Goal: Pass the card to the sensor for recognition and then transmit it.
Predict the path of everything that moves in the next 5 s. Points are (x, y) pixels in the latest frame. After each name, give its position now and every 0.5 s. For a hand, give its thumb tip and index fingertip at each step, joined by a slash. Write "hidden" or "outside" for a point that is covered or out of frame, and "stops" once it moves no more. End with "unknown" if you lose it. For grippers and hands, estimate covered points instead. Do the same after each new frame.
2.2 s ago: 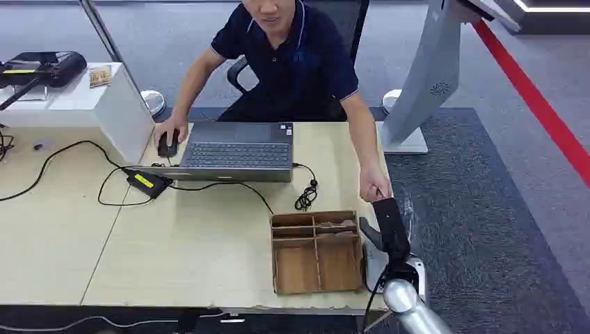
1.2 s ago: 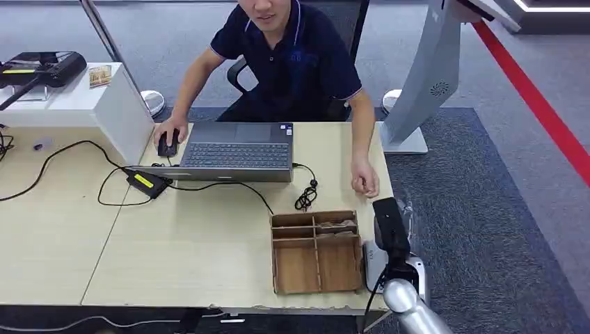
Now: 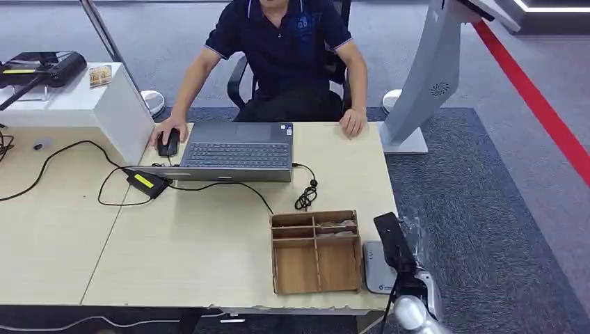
small printed card: hidden hidden (407, 249) (403, 242) (399, 229) (388, 192) (372, 185) (373, 185) (373, 185) (378, 189) (380, 191)
human hand on the right: (342, 126)/(347, 135) (350, 138)/(355, 145) (361, 158)/(367, 165) (370, 172)/(376, 180) (380, 182)/(384, 189) (395, 173)/(387, 182) (379, 166)/(377, 185) (380, 166)/(377, 185) (381, 165)/(378, 184) (387, 165)/(383, 182) (391, 165)/(387, 182)
five-fingered robot hand: (392, 234)/(400, 224) (394, 242)/(400, 231) (395, 251)/(400, 240) (394, 243)/(398, 232) (391, 230)/(393, 218) (380, 194)/(384, 182) (367, 188)/(364, 176) (367, 189)/(367, 177) (368, 189)/(369, 178) (371, 192)/(374, 181) (373, 197)/(381, 181)

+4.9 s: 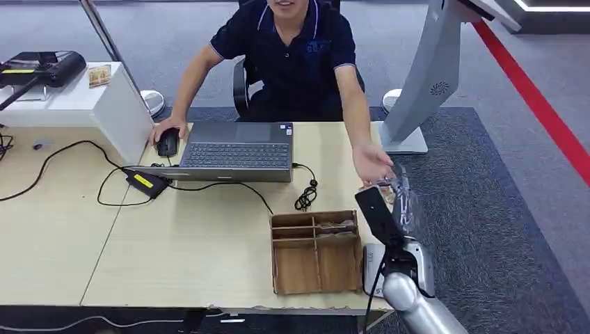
small printed card: (383, 193) (372, 184) (362, 153) (358, 163) (347, 165) (342, 165) (340, 164) hidden hidden hidden hidden
human hand on the left: (182, 137)/(156, 140) (182, 137)/(157, 141) (182, 138)/(158, 141) (182, 139)/(158, 142) (181, 140)/(162, 143) (181, 141)/(165, 144) (181, 141)/(169, 146) (181, 141)/(166, 145) stops
human hand on the right: (392, 164)/(388, 181) (385, 167)/(382, 188) (371, 152)/(388, 166) (371, 166)/(378, 173) (359, 168)/(357, 174) (354, 169)/(347, 173) (351, 169)/(344, 172) (335, 155)/(329, 162) (323, 144)/(317, 155) stops
five-fingered robot hand: (375, 196)/(378, 184) (364, 204)/(395, 171) (358, 208)/(399, 166) (360, 207)/(402, 164) (369, 198)/(404, 157) (370, 202)/(392, 153) (363, 214)/(370, 151) (345, 234)/(343, 169) (328, 250)/(320, 185) (317, 253)/(310, 189) (307, 257)/(300, 194)

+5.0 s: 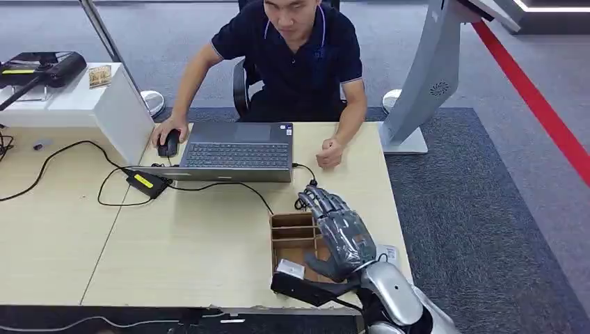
human hand on the right: (325, 145)/(318, 156) (332, 139)/(326, 149) (334, 146)/(327, 157) (336, 136)/(332, 145) (325, 151)/(324, 158) stops
five-fingered robot hand: (307, 257)/(300, 194) (301, 255)/(296, 192) (300, 251)/(295, 189) (301, 247)/(296, 187) (307, 243)/(301, 187) (315, 242)/(310, 187) (317, 241)/(315, 187) (322, 239)/(321, 186) stops

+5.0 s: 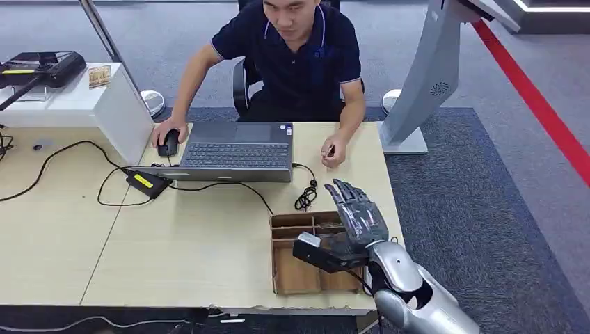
five-fingered robot hand: (325, 238)/(325, 185) (324, 237)/(323, 185) (324, 237)/(322, 185) (324, 235)/(322, 186) (325, 232)/(321, 191) (326, 231)/(322, 192) (329, 231)/(326, 195) (331, 231)/(328, 200) (332, 230)/(329, 209) (333, 229)/(330, 214) (334, 228)/(332, 219)

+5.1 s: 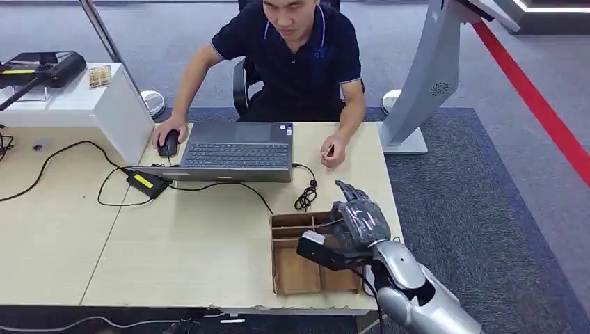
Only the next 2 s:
yellow printed card: (332, 224) (344, 202) (380, 156) (374, 148) (332, 150)
human hand on the right: (324, 153)/(325, 159) (327, 153)/(327, 159) (355, 151)/(349, 162) (391, 138)/(379, 161) (346, 145)/(330, 161)
five-fingered robot hand: (335, 228)/(332, 220) (349, 206)/(347, 196) (385, 168)/(385, 155) (379, 163)/(380, 147) (336, 164)/(336, 150)

